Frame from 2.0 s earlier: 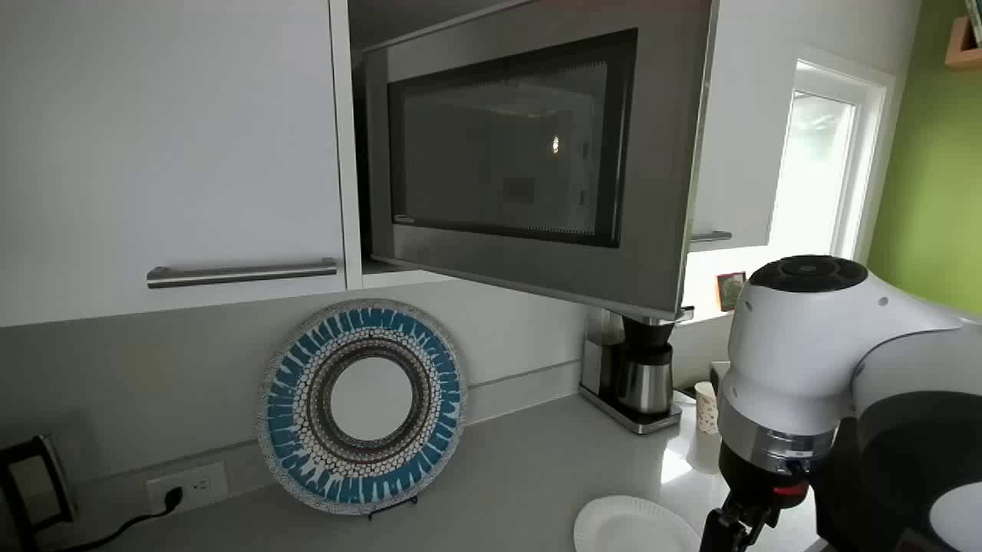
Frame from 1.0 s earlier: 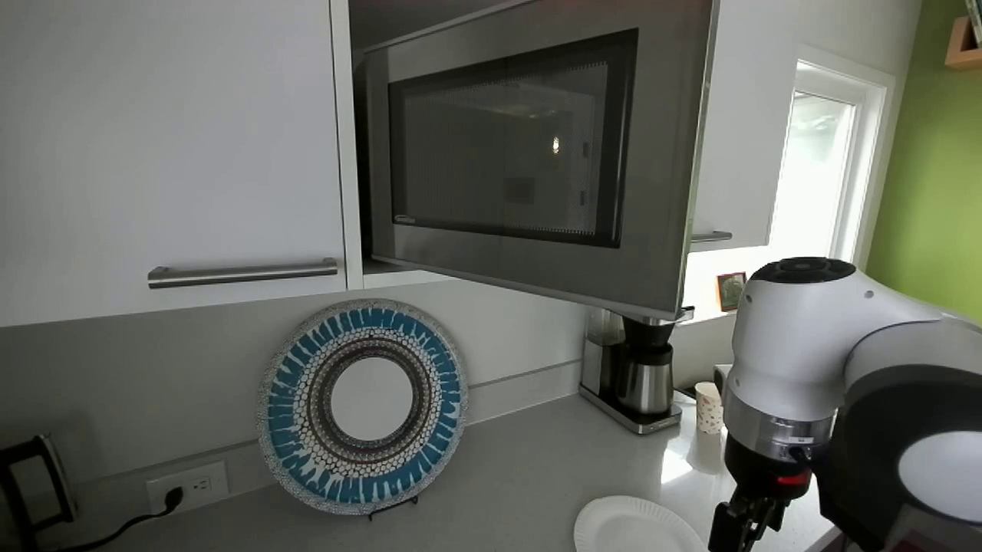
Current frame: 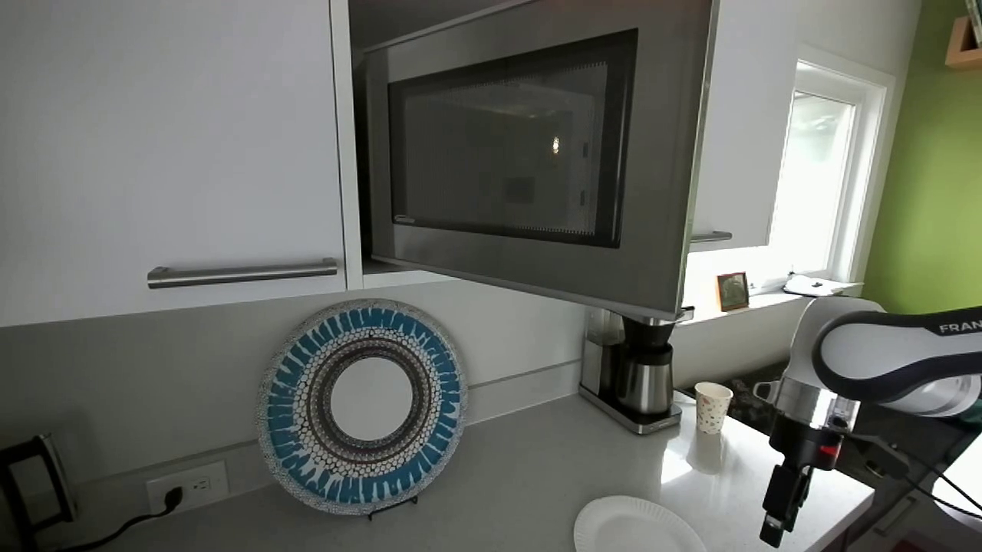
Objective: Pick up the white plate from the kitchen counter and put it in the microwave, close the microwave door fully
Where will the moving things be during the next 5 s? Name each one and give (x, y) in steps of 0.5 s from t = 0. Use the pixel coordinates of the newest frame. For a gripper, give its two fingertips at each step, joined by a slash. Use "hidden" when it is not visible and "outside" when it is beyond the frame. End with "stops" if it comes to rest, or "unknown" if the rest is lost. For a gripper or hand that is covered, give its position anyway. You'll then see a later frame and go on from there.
white paper plate: (640, 540) (640, 540) (640, 540) (640, 540) (640, 540) (640, 540) (640, 540) (637, 540) (637, 541) (659, 525) (670, 492)
gripper: (781, 527)/(769, 542) (780, 526)/(768, 541) (768, 516)/(745, 522) outside/(726, 548) outside (728, 550)/(705, 534) (707, 537)/(685, 514) (679, 533)/(668, 522) (668, 531)/(667, 531) (687, 507)/(687, 506) (700, 450)/(700, 450)

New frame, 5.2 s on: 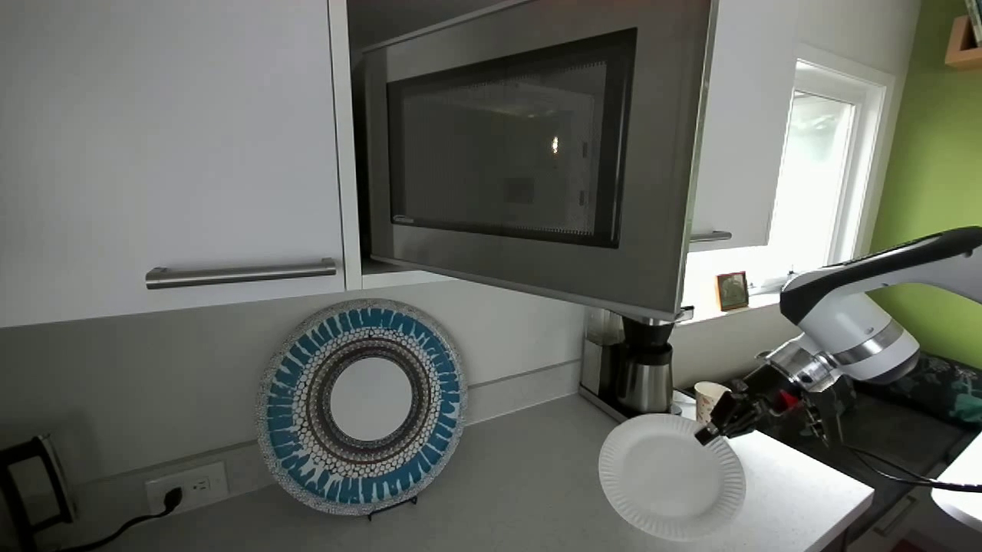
white paper plate: (672, 477) (678, 440) (687, 380) (692, 313) (689, 289) (685, 257) (681, 192) hidden hidden hidden hidden
gripper: (700, 444)/(700, 443) (700, 440)/(700, 439) (720, 352)/(720, 352) (726, 275)/(726, 275) (725, 272)/(725, 272) (721, 236)/(721, 236) (722, 182)/(722, 181) (678, 189)/(678, 188) (655, 198)/(655, 197) (645, 196)/(645, 195) (606, 195)/(606, 194)

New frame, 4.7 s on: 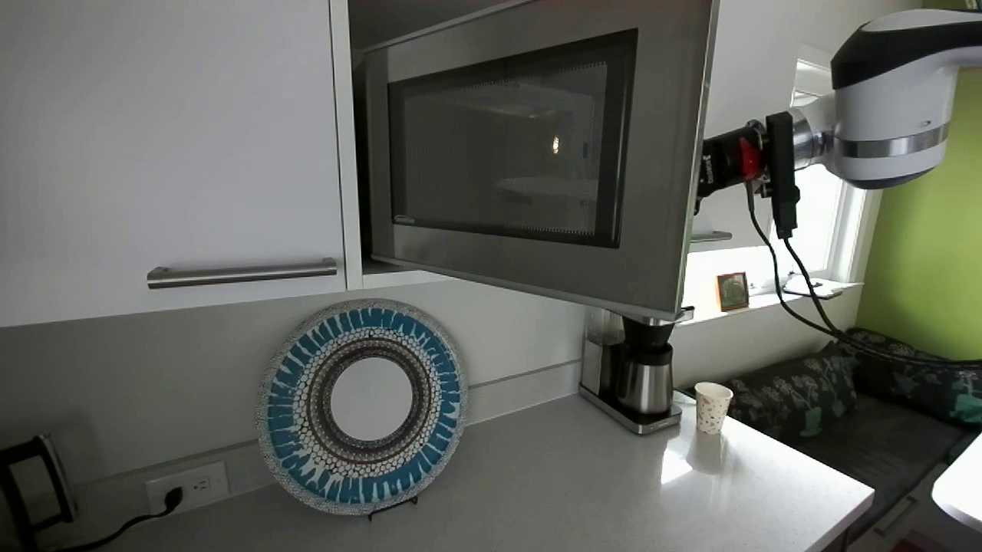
gripper: (625, 196)/(625, 195) (595, 198)/(594, 197) (577, 207)/(576, 206) (575, 206)/(575, 205) (560, 206)/(560, 206) (527, 209)/(527, 209) (519, 215)/(519, 214) (513, 209)/(512, 208) (514, 216)/(500, 198) (526, 215)/(496, 175) (516, 225)/(485, 186)

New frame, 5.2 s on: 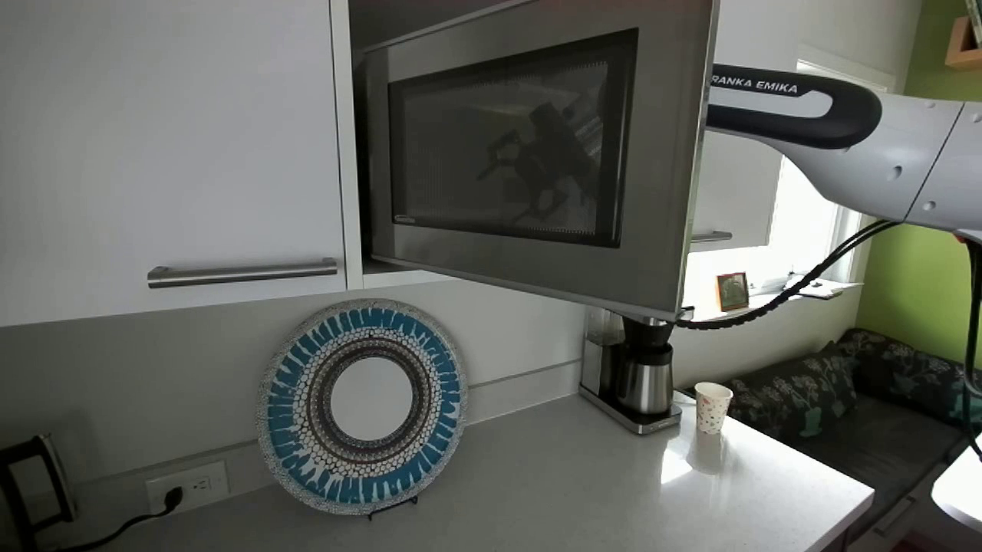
gripper: (512, 221)/(482, 182) (511, 217)/(480, 179) (514, 217)/(481, 176) (552, 235)/(510, 202) (608, 196)/(563, 166) (627, 162)/(587, 131) (633, 91)/(605, 53) (625, 55)/(608, 10) (652, 59)/(644, 23) (735, 25)/(742, 7) (747, 15)/(766, 8)

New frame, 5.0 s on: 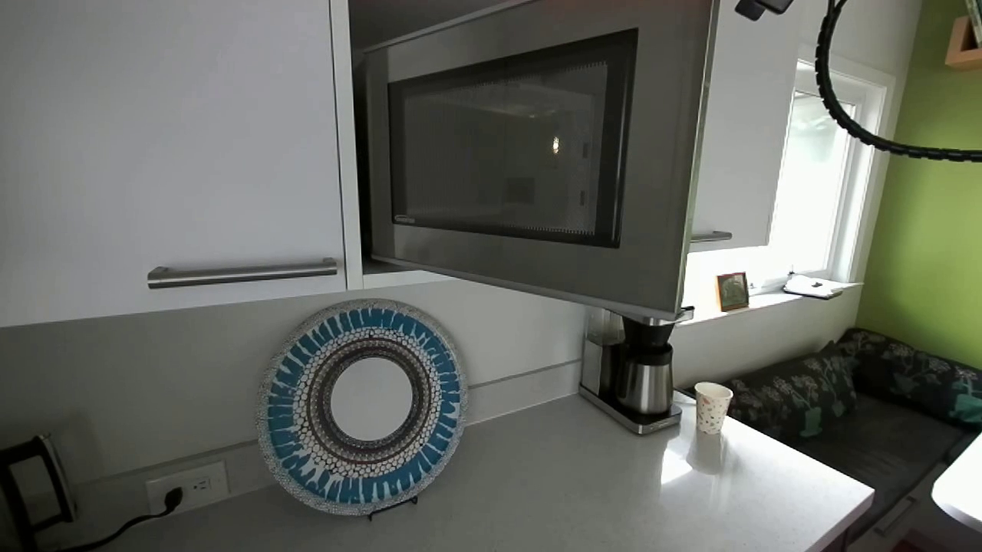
gripper: (747, 15)/(766, 8) (735, 20)/(756, 17) (739, 36)/(765, 39) (763, 19)/(766, 46) (730, 4)/(724, 34) outside/(722, 24) outside (698, 31)/(673, 55) (772, 33)/(749, 81) (770, 15)/(732, 75) outside/(702, 53)

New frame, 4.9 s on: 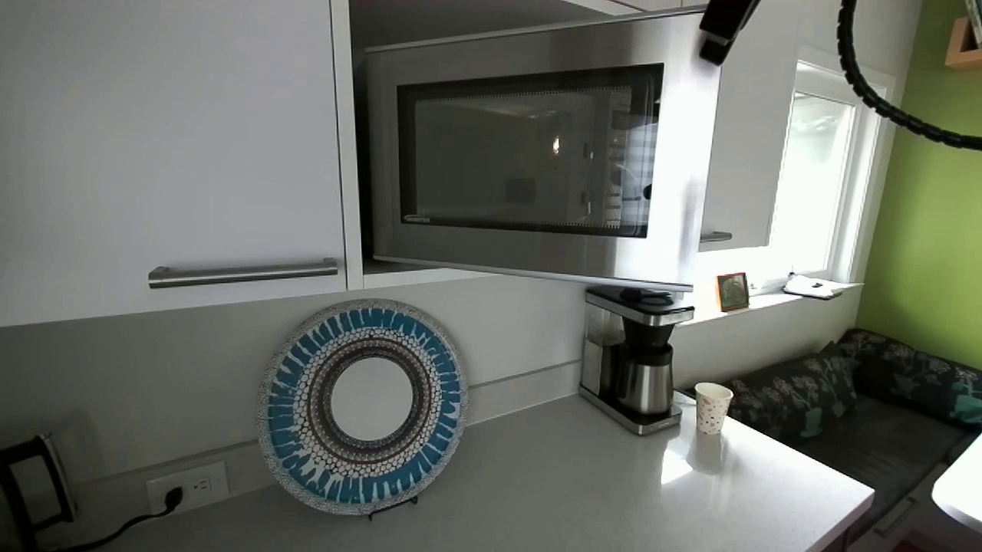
stainless steel microwave door: (542, 153) (542, 153) (539, 154) (532, 155) (526, 155) (525, 155) (522, 155) (512, 155) (502, 155) stops
gripper: outside/(713, 52) outside/(698, 55) outside/(646, 39) (680, 38)/(621, 77) (721, 61)/(655, 96) (718, 63)/(652, 97) (674, 77)/(611, 101) (627, 115)/(596, 124) (603, 142)/(602, 142) (602, 143)/(601, 143) (593, 139)/(592, 139)

